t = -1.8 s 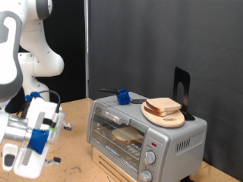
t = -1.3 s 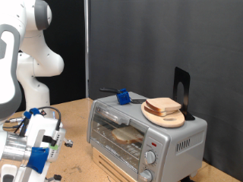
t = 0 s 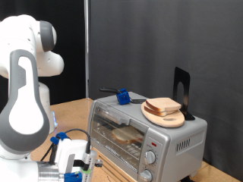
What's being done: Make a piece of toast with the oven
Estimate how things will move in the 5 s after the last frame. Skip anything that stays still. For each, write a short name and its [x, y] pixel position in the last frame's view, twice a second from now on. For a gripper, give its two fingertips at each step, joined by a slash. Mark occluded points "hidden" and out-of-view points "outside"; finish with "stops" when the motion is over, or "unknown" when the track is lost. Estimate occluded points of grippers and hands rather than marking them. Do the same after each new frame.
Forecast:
gripper: outside/[100, 169] outside/[104, 163] outside/[114, 162] outside/[116, 162] outside/[117, 164] outside/[124, 163] outside/[128, 166] outside/[129, 165] outside/[134, 165] outside/[140, 165] outside/[143, 162]

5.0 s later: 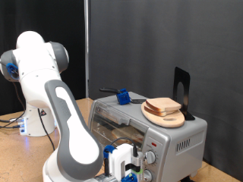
gripper: outside/[143, 162] outside/[143, 162] outside/[143, 162] [144, 179]/[144, 171] [144, 178]/[144, 178] [144, 180]/[144, 173] outside/[144, 166] outside/[142, 166] outside/[141, 170] outside/[144, 170] outside/[145, 171]

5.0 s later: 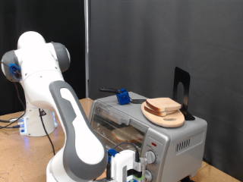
gripper: outside/[145, 171] outside/[145, 169] outside/[146, 168] [147, 180]/[147, 172] [147, 180]/[147, 173] [146, 180]/[147, 174] [145, 179]/[147, 174] [145, 179]/[147, 174] [141, 174]/[143, 168] [136, 177]/[141, 161] [128, 177]/[130, 158]

